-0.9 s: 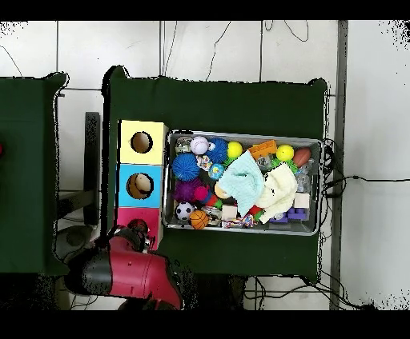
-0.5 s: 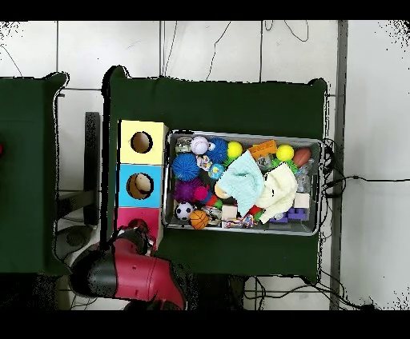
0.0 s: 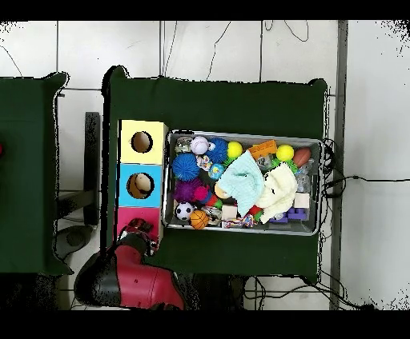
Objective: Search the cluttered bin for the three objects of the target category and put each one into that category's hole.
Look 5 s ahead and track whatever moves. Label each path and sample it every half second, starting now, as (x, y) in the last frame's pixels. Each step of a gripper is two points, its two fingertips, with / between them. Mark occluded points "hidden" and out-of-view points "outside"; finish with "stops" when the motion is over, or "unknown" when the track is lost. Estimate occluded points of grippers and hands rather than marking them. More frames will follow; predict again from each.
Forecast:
gripper: (151, 224)/(151, 224) (150, 224)/(150, 224) (150, 224)/(150, 224) (149, 226)/(149, 226) (140, 236)/(140, 236) stops

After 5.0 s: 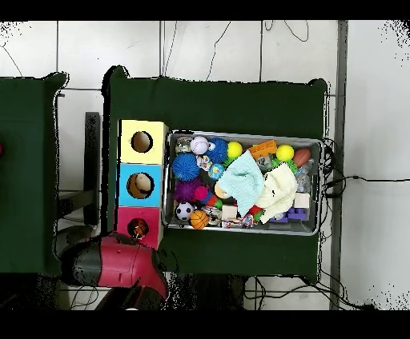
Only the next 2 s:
gripper: (138, 239)/(138, 239) (146, 229)/(146, 229) (147, 233)/(147, 233) (149, 231)/(149, 231) (151, 233)/(151, 233)

